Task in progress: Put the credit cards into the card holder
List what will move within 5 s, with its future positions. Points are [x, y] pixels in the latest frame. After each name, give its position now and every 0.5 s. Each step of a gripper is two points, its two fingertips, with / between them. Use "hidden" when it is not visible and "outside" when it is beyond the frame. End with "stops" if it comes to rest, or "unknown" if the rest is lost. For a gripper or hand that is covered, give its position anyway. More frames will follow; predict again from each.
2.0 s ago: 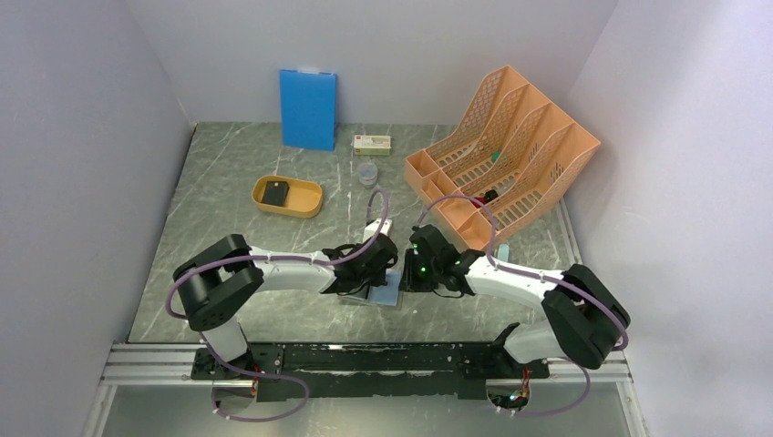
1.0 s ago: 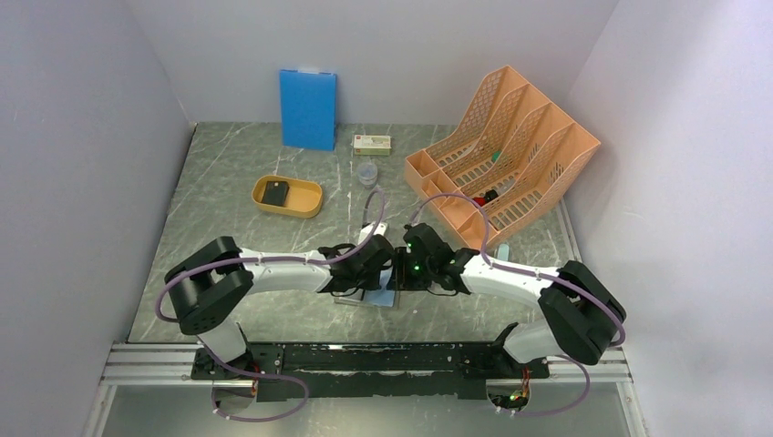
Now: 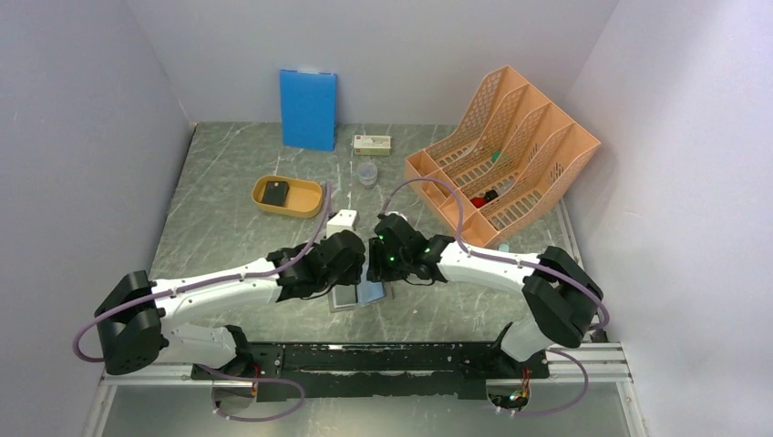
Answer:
robot's left gripper: [350, 267]/[362, 269] [339, 271]/[358, 272] [331, 271]/[352, 266] [335, 276]/[340, 275] [331, 276]/[334, 276] [320, 275]/[331, 274] [343, 270]/[351, 269] [327, 259]/[341, 256] [278, 217]/[297, 202] [270, 212]/[286, 197] [256, 233]/[274, 216]
robot's right gripper: [368, 277]/[381, 275] [362, 285]/[382, 282] [355, 283]/[379, 280] [359, 286]/[382, 282] [357, 278]/[363, 277] [360, 289]/[363, 289] [360, 289]/[364, 288] [357, 274]/[365, 273] [360, 248]/[369, 247] [366, 230]/[378, 229] [322, 206]/[342, 209]

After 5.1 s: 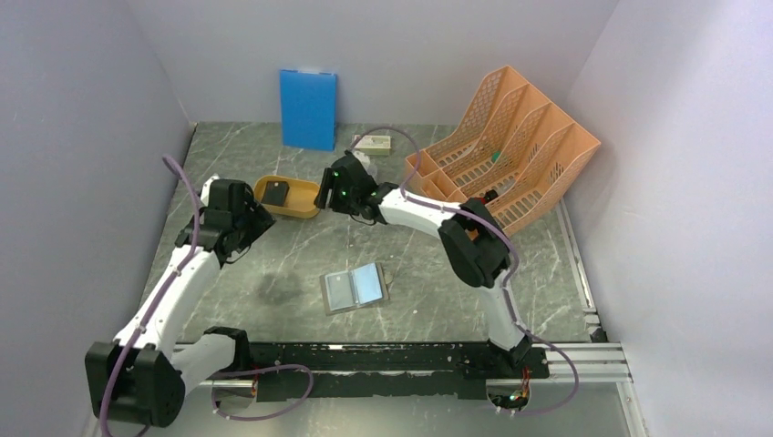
yellow oval tray: [287, 196] [287, 196] [295, 200] [311, 207] [340, 217] [369, 226] stops
black credit card: [275, 193] [275, 193] [284, 197] [299, 203] [327, 214] [355, 224] stops
robot's left gripper: [253, 236]/[272, 220] [250, 249]/[270, 234] [250, 250]/[270, 236] [251, 250]/[271, 237] [266, 251]/[285, 241] [275, 250]/[299, 241] [289, 252]/[313, 246] stops
robot's right gripper: [316, 202]/[337, 207] [308, 196]/[328, 201] [317, 204]/[327, 206] [345, 217]/[353, 218] [392, 229]/[400, 229] [403, 224]/[421, 225] [361, 214]/[383, 215] [361, 225]/[383, 227] [361, 224]/[377, 227] [366, 223]/[374, 224] [368, 224]/[383, 227]

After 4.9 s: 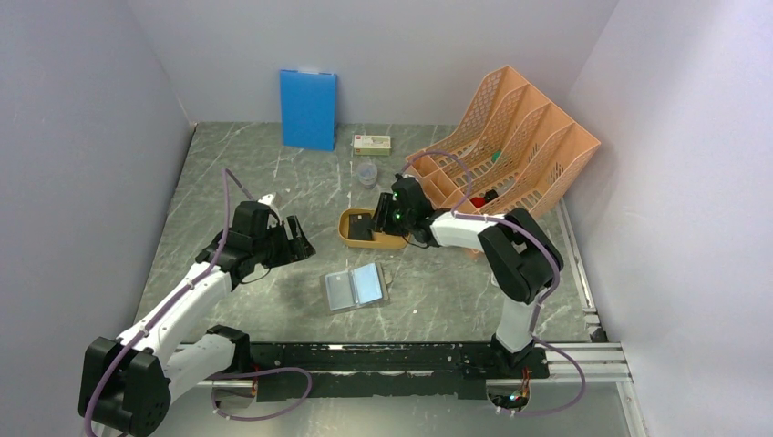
robot's right gripper: [369, 225]/[382, 227] [350, 220]/[378, 222] [349, 225]/[380, 224] [352, 224]/[380, 223] [357, 225]/[385, 226] [359, 226]/[379, 228] [371, 226]/[376, 227] [369, 226]/[386, 230] [364, 224]/[381, 227] [372, 224]/[373, 225] [379, 224]/[379, 224]

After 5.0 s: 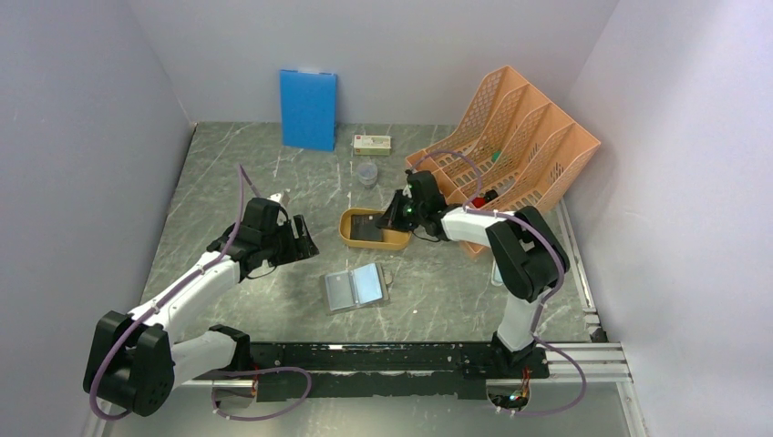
robot's left gripper: [295, 257]/[318, 251] [295, 257]/[318, 251] [295, 256]/[318, 251] [301, 255]/[323, 248] [328, 228]/[349, 222] [340, 226]/[349, 225] [344, 228]/[344, 228] stops

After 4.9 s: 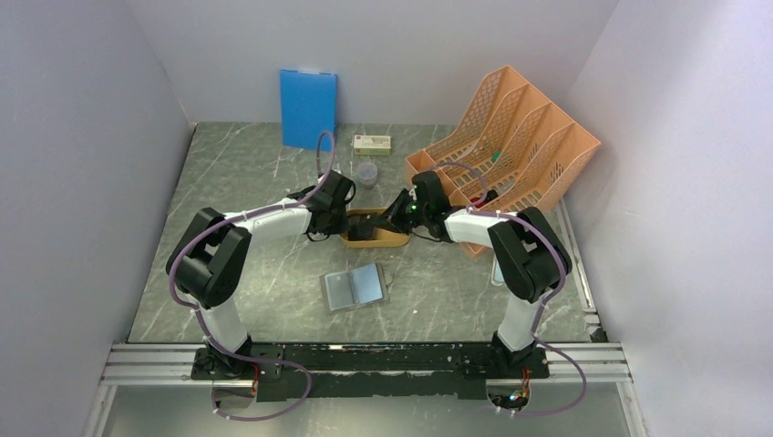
black credit card: [367, 226] [376, 223] [386, 221] [370, 271] [370, 271] [369, 274] [362, 279] [362, 284] stops
robot's left gripper: [341, 230]/[342, 230] [340, 230]/[341, 230] [335, 221]/[353, 219] [312, 255]/[331, 253] [305, 287]/[324, 283] [313, 283]/[332, 280] [314, 284]/[330, 281] [313, 288]/[329, 286] stops
robot's right gripper: [374, 223]/[374, 223] [378, 216]/[378, 216] [398, 207]/[398, 207] [374, 264]/[374, 264] [373, 266]/[373, 266] [372, 267]/[372, 267] [367, 272]/[367, 272] stops

